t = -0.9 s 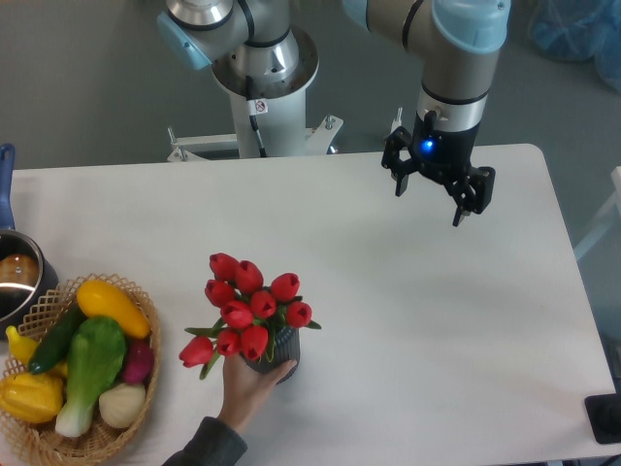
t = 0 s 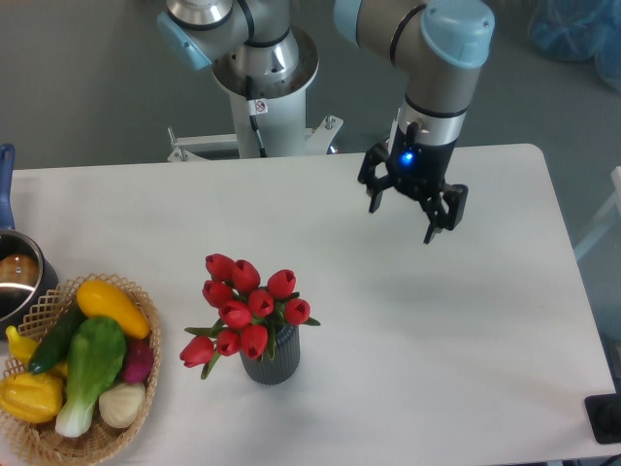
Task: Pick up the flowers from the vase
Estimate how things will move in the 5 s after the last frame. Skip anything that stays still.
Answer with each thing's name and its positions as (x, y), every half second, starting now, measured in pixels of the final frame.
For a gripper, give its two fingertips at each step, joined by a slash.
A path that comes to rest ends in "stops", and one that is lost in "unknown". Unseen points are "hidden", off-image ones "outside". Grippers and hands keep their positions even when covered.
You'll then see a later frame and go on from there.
red tulip bouquet: (249, 313) (249, 313) (249, 313) (249, 313) (249, 313) (249, 313) (245, 314) (238, 313) (243, 307) (255, 284) (272, 256)
gripper: (427, 237)/(377, 210) (400, 261)/(349, 233) (369, 283)/(319, 250) (345, 298)/(297, 262) (313, 305)/(265, 266) (299, 328)/(254, 286) (284, 334)/(240, 290) (252, 321)/(244, 312) (255, 312)/(254, 311) (261, 289)/(260, 288) (277, 260)/(275, 259)

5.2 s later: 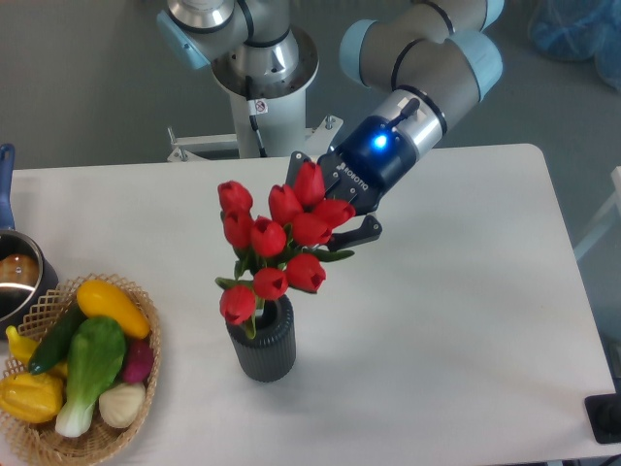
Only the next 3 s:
red tulip bouquet: (278, 247) (305, 220) (334, 198) (364, 200) (386, 228) (408, 250) (423, 265)
gripper: (280, 252)/(279, 251) (296, 231)/(295, 229) (333, 210)/(332, 209) (366, 216)/(364, 216) (388, 240)/(387, 239) (416, 257)/(415, 257) (432, 255)/(431, 255)

